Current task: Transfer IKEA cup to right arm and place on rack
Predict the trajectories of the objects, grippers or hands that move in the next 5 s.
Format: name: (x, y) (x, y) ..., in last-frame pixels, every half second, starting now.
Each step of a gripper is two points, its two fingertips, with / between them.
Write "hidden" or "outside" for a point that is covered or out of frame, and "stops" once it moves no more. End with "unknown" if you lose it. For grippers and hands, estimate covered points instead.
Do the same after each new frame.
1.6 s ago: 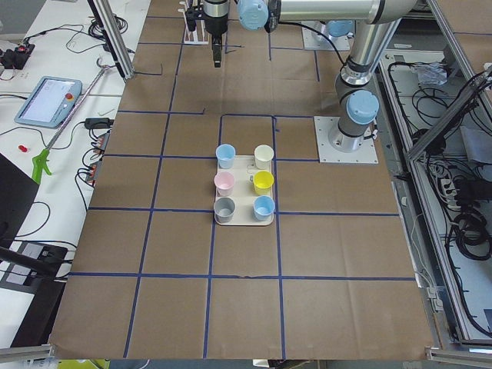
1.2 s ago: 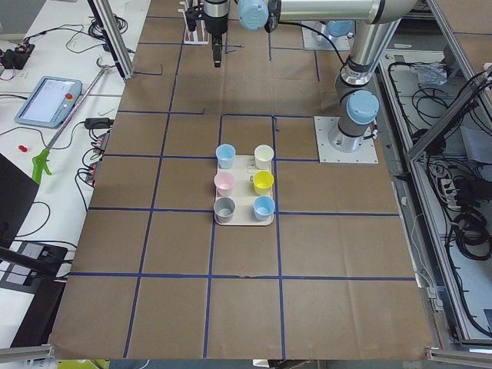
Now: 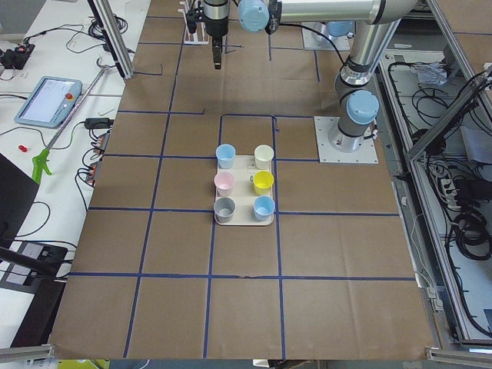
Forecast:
light blue cup: (225, 156) (225, 156) (225, 156) (225, 156) (225, 156) (226, 157) (227, 159) (226, 159) (217, 147) (204, 120) (191, 83)
robot's left gripper: (218, 69)/(218, 54) (223, 88)/(223, 71) (227, 112)/(228, 95) (223, 138)/(225, 120) (226, 152)/(228, 135) (228, 157)/(230, 139) (227, 157)/(229, 142) (228, 154)/(228, 152) (222, 144)/(222, 143) (202, 115)/(202, 114) (192, 73)/(192, 73)
robot's right gripper: outside outside outside outside outside outside (231, 3)/outside (217, 7)/(222, 7) outside/(220, 7) outside/(223, 7) outside/(225, 9)

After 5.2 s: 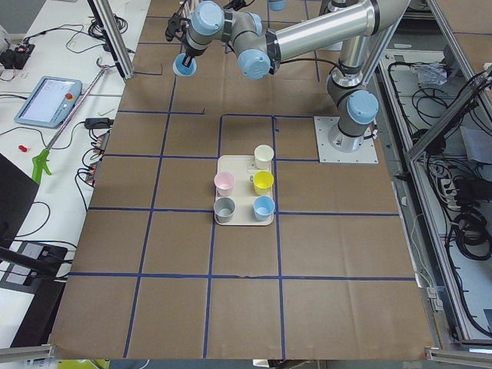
light blue cup: (184, 65) (185, 42) (203, 34) (215, 29) stops
robot's left gripper: (188, 57)/(188, 56) (194, 35)/(194, 34) (214, 23)/(214, 23) (223, 26)/(224, 25) (225, 25)/(226, 24) (226, 24)/(226, 24) (226, 24)/(226, 24) (226, 24)/(226, 24) (226, 24)/(226, 23) (225, 23)/(226, 22) (221, 30)/(233, 14)
robot's right gripper: outside/(224, 10) outside/(223, 16) (219, 2)/(226, 22) (222, 9)/(230, 28) (220, 14)/(229, 33) (217, 16)/(225, 35) (213, 17)/(222, 36) (211, 20)/(219, 38) stops

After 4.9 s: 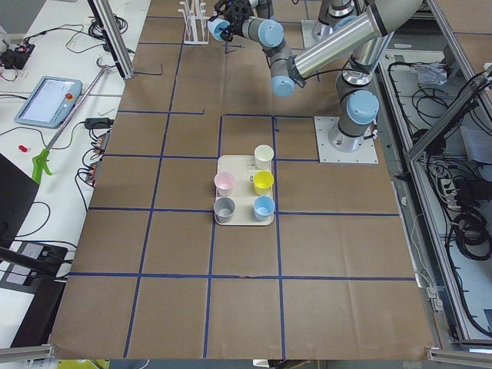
light blue cup: (219, 28) (215, 25) hidden hidden hidden hidden hidden (181, 4) (181, 10) (182, 15) (182, 17)
robot's left gripper: (221, 29)/(233, 14) (213, 40)/(225, 22) (203, 59)/(211, 39) (199, 69)/(200, 49) (214, 66)/(213, 49) (226, 66)/(225, 50) (238, 69)/(237, 53) (255, 98)/(254, 80) (267, 127)/(265, 108) (264, 140)/(263, 121) (261, 154)/(260, 137)
robot's right gripper: (211, 23)/(217, 37) (206, 17)/(212, 31) (195, 2)/(200, 17) outside/(190, 5) outside outside outside (175, 1)/outside (176, 5)/outside (177, 5)/outside outside

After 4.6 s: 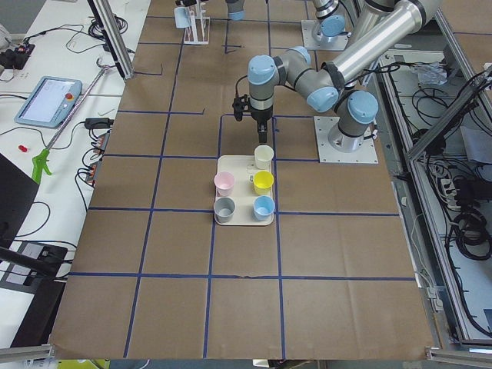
cream cup: (264, 157) (264, 158) (264, 158) (264, 159) (240, 133) (216, 108) (195, 76) (181, 35) (190, 31) (197, 30) (201, 30)
robot's left gripper: (262, 145)/(261, 127) (262, 156)/(260, 138) (264, 156)/(264, 141) (264, 152)/(264, 150) (251, 142)/(251, 141) (224, 109)/(224, 108) (197, 64)/(197, 64) (187, 26)/(188, 25) (195, 23)/(196, 22) (209, 29)/(209, 29) (212, 27)/(212, 27)
robot's right gripper: (177, 4)/outside outside outside outside outside/(209, 3) outside/(214, 8) outside/(213, 9) outside/(215, 11) outside/(216, 11) stops

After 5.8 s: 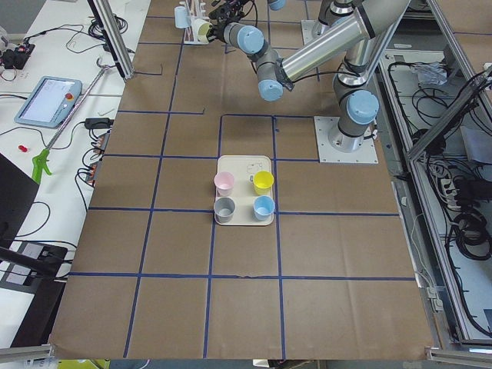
robot's left gripper: (211, 28)/(212, 27) (212, 28)/(212, 28) (212, 28)/(212, 28) (212, 28)/(212, 28) (212, 28)/(212, 27) (212, 28)/(212, 27) (210, 28)/(212, 26) (202, 32)/(218, 20) (193, 51)/(207, 35) (183, 72)/(192, 52) (185, 73)/(187, 54)
robot's right gripper: (213, 9)/(223, 26) (207, 14)/(217, 31) (201, 16)/(212, 34) (196, 20)/(208, 37) (193, 22)/(204, 39) (193, 26)/(202, 38) (193, 26)/(201, 38) (193, 25)/(201, 38) (189, 19)/(197, 31) outside/(182, 9) outside

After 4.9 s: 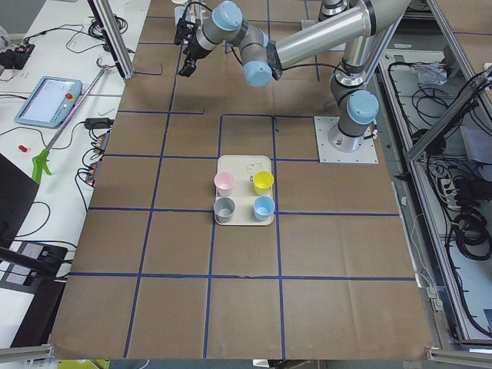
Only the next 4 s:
robot's left gripper: (182, 73)/(186, 54) (212, 69)/(212, 52) (225, 70)/(225, 54) stops

